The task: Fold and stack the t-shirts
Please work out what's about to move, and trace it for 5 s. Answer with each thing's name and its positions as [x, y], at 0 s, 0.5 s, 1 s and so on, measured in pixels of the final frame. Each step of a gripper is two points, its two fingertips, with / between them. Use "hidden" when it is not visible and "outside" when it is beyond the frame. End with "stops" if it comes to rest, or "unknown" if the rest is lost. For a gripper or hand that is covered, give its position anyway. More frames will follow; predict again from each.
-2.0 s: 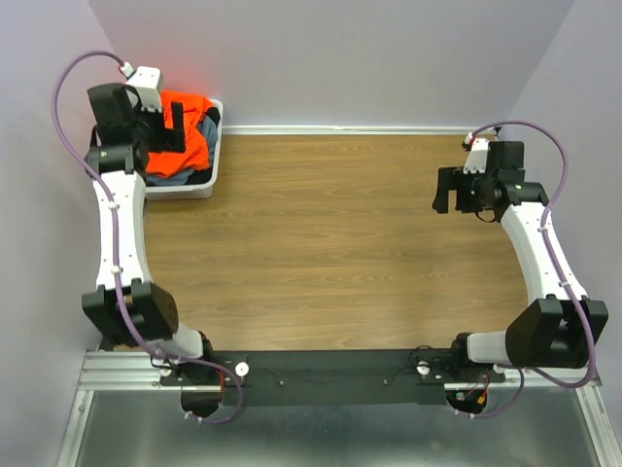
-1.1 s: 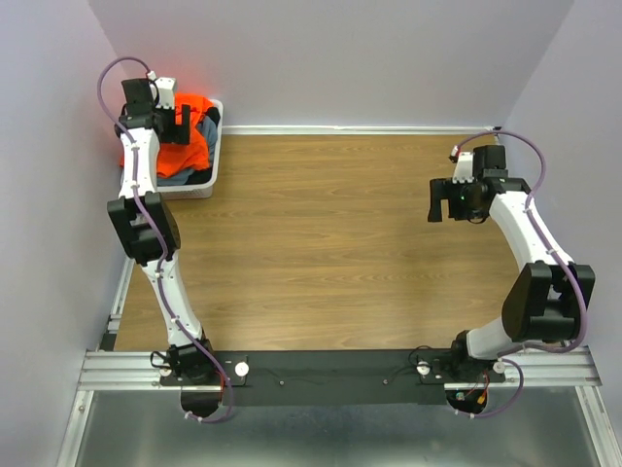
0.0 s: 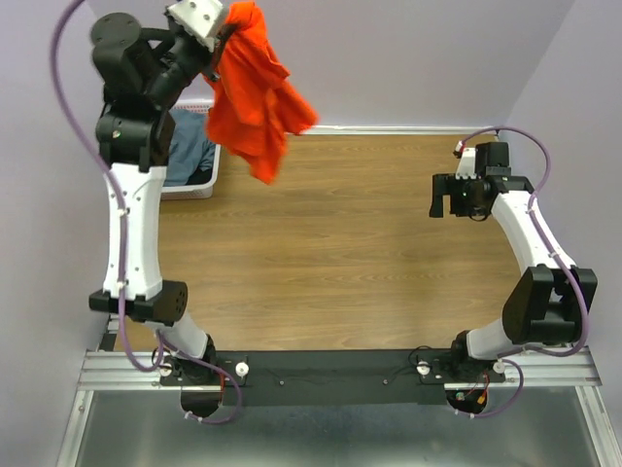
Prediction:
orange t-shirt: [255, 94] [317, 245] [338, 295] [338, 295] [337, 294] [336, 294] [343, 277] [347, 265] [348, 261] stops
robot's left gripper: [228, 21]/[228, 21] [208, 131]/[236, 150] [262, 212]/[274, 236] [271, 237]/[282, 254] [268, 236]/[268, 236] [256, 233]/[256, 233] [253, 233]/[253, 233] [253, 236]/[253, 236] [250, 241]/[251, 242] [248, 246]/[248, 246] [247, 245]/[247, 245]
robot's right gripper: [431, 214]/[461, 213] [440, 208]/[472, 204] [428, 250]/[454, 240] [404, 282]/[423, 271] [398, 285]/[410, 277] [382, 293]/[394, 278] [395, 268]/[395, 268] [376, 221]/[393, 204] [319, 326]/[321, 309] [322, 333]/[325, 318] [333, 311]/[333, 311]

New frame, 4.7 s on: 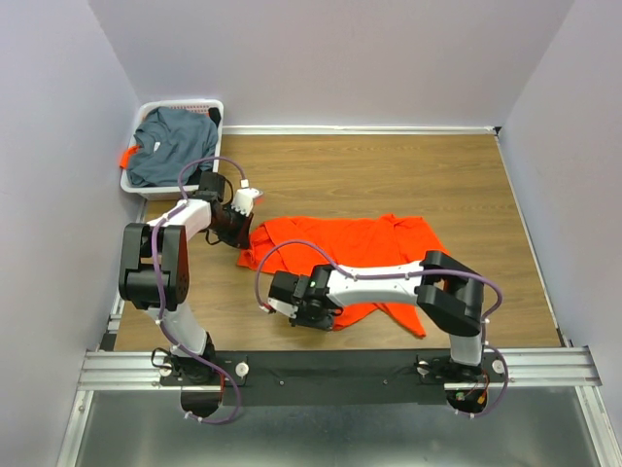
orange t-shirt: [348, 261] [342, 257] [345, 243] [350, 236] [350, 236] [351, 234] [351, 234] [351, 234] [354, 213] [358, 167] [339, 119]
robot's left gripper: [247, 245]/[248, 246] [246, 238]/[246, 239] [244, 228]/[247, 231] [242, 226]/[250, 233] [235, 243]/[244, 251] [234, 262]/[241, 270] [244, 262]/[250, 269] [247, 258]/[249, 260] [230, 226]/[230, 226] [203, 132]/[203, 132] [166, 80]/[166, 80]
robot's right gripper: [326, 327]/[326, 324] [344, 261]/[344, 261] [387, 208]/[387, 208] [390, 190]/[390, 190] [391, 186]/[391, 186] [390, 185]/[390, 185] [391, 185]/[391, 185] [391, 185]/[391, 185] [408, 176]/[408, 176] [460, 95]/[460, 95] [494, 36]/[494, 36]

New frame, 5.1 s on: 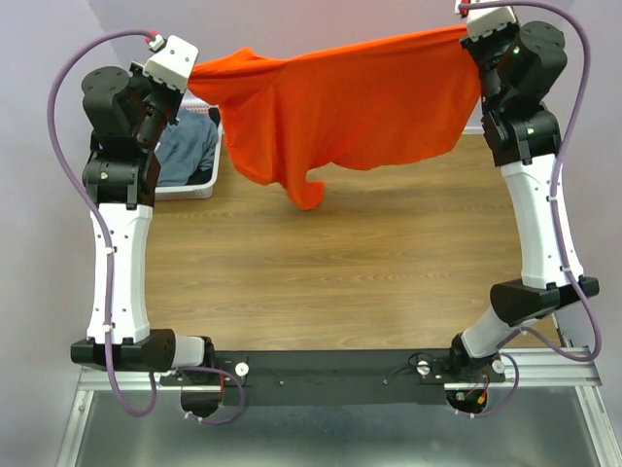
orange t-shirt: [335, 110] [343, 118] [352, 165] [361, 230] [364, 286] [340, 292] [340, 247] [330, 180] [334, 178] [352, 245] [349, 226]
robot's left gripper: [167, 75]/[167, 75] [181, 79]/[181, 79] [154, 68]/[154, 68] [53, 153]/[53, 153] [169, 194]/[169, 194] [223, 214]/[223, 214] [236, 163]/[236, 163] [200, 113]/[200, 113] [126, 156]/[126, 156] [190, 164]/[190, 164] [237, 134]/[246, 140]
robot's right gripper: [503, 22]/[503, 22] [491, 35]/[491, 35] [519, 31]/[519, 31] outside [506, 145]/[506, 145] [436, 210]/[436, 210] [445, 168]/[445, 168] [483, 106]/[483, 106] [571, 107]/[571, 107] [478, 138]/[478, 138] [438, 161]/[446, 155]

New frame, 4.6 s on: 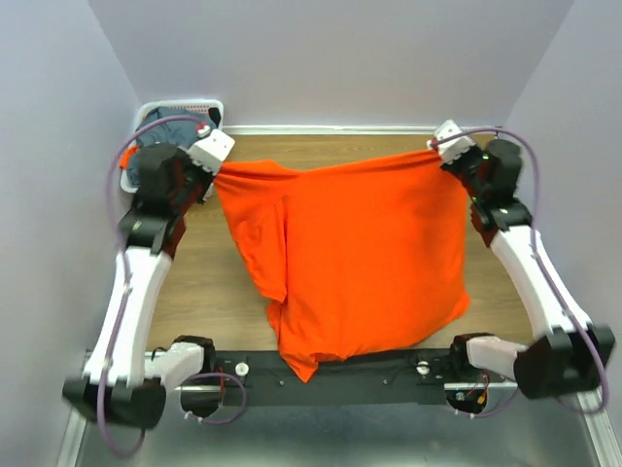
orange t-shirt: [355, 253] [348, 222] [350, 219] [350, 218] [350, 218] [353, 213] [357, 207] [357, 207] [357, 207] [357, 207] [356, 216]
robot's left gripper: [201, 167]/[201, 167] [235, 132]/[250, 142] [244, 210]/[254, 226] [304, 295]/[299, 316] [302, 309]/[302, 309] [289, 216]/[291, 219] [284, 214]/[288, 225] [314, 243]/[318, 255] [316, 241]/[318, 249] [320, 242]/[321, 245] [329, 254]/[329, 254]
robot's right gripper: [467, 146]/[467, 146] [438, 162]/[451, 151] [439, 211]/[461, 193] [440, 264]/[454, 249] [442, 272]/[453, 261] [444, 260]/[455, 248] [449, 256]/[461, 244] [458, 260]/[470, 249] [460, 264]/[471, 253] stops

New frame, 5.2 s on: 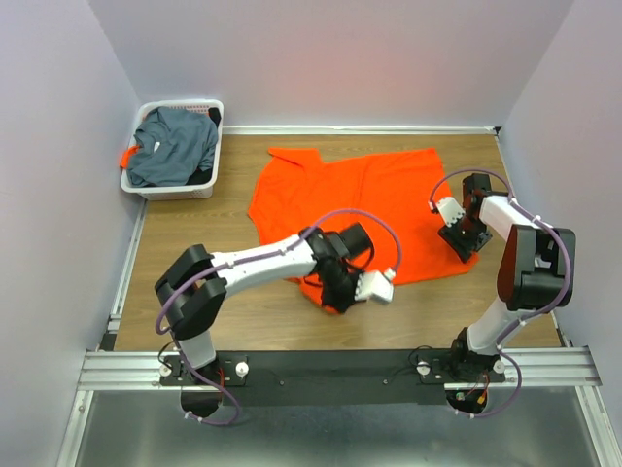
orange t-shirt: [356, 220] [363, 247] [360, 243] [357, 219] stops
robot's left gripper: [343, 311]/[343, 311] [319, 278]/[319, 289] [286, 262]/[289, 268] [273, 214]/[278, 223] [285, 266]/[288, 276] [291, 268]/[296, 279] [293, 272]/[293, 272] [292, 269]/[296, 280] [292, 261]/[297, 271] [294, 257]/[300, 269] [300, 267]/[300, 267]
robot's right gripper: [464, 261]/[475, 251] [465, 264]/[475, 255] [464, 266]/[472, 259] [458, 254]/[466, 248] [452, 242]/[460, 236] [451, 244]/[460, 238] [451, 244]/[460, 239] [451, 249]/[459, 244] [451, 251]/[459, 245] [450, 253]/[459, 248] [450, 256]/[459, 250]

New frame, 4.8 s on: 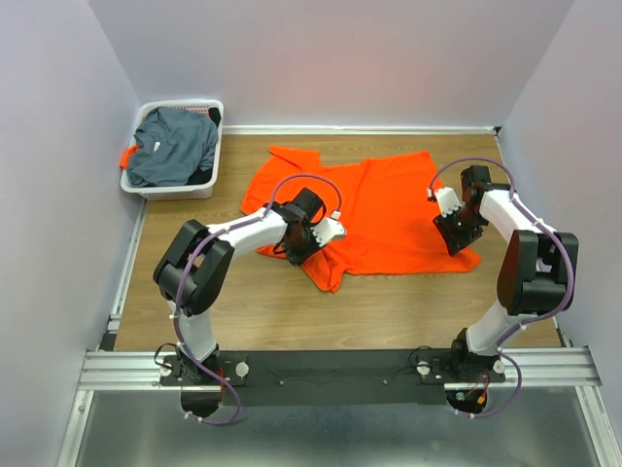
orange t-shirt: [357, 216] [357, 216] [357, 216] [357, 216] [355, 219] [353, 223] [353, 224] [351, 231] [349, 240] stops
robot's left gripper: [301, 263]/[301, 263] [305, 273]/[305, 273] [305, 294]/[305, 299] [309, 272]/[310, 275] [310, 293]/[310, 293] [305, 332]/[305, 332] [324, 298]/[324, 298] [323, 330]/[323, 331] [323, 315]/[321, 321] [270, 254]/[273, 260] [255, 233]/[259, 238]
robot's right gripper: [450, 254]/[459, 248] [450, 256]/[459, 251] [452, 256]/[460, 250] [452, 256]/[460, 250] [452, 256]/[460, 250] [454, 256]/[462, 250] [452, 252]/[459, 248] [452, 256]/[458, 252] [457, 255]/[463, 251] [457, 273]/[461, 270] [465, 293]/[469, 289]

